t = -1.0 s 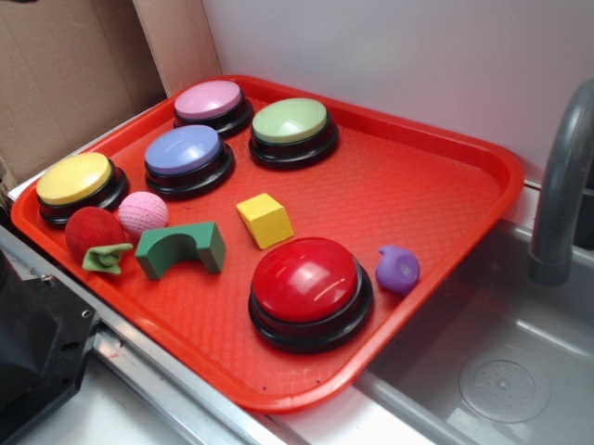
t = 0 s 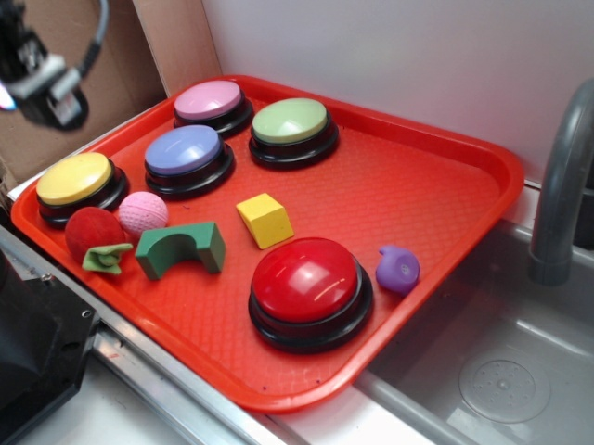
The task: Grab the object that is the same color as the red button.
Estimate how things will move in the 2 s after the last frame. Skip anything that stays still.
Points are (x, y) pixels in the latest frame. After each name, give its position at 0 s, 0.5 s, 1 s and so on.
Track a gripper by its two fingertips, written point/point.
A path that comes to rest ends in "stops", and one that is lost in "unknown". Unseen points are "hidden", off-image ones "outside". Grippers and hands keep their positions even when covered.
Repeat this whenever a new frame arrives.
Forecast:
red plush strawberry: (97, 240) (97, 240) (96, 240) (99, 219) (103, 198)
pink dimpled ball: (143, 215) (143, 215) (141, 215) (152, 210) (163, 205)
robot's right gripper: (16, 103)/(64, 117) (44, 184)/(95, 198) (59, 227)/(104, 249) (78, 239)/(113, 257) (91, 225)/(118, 239)

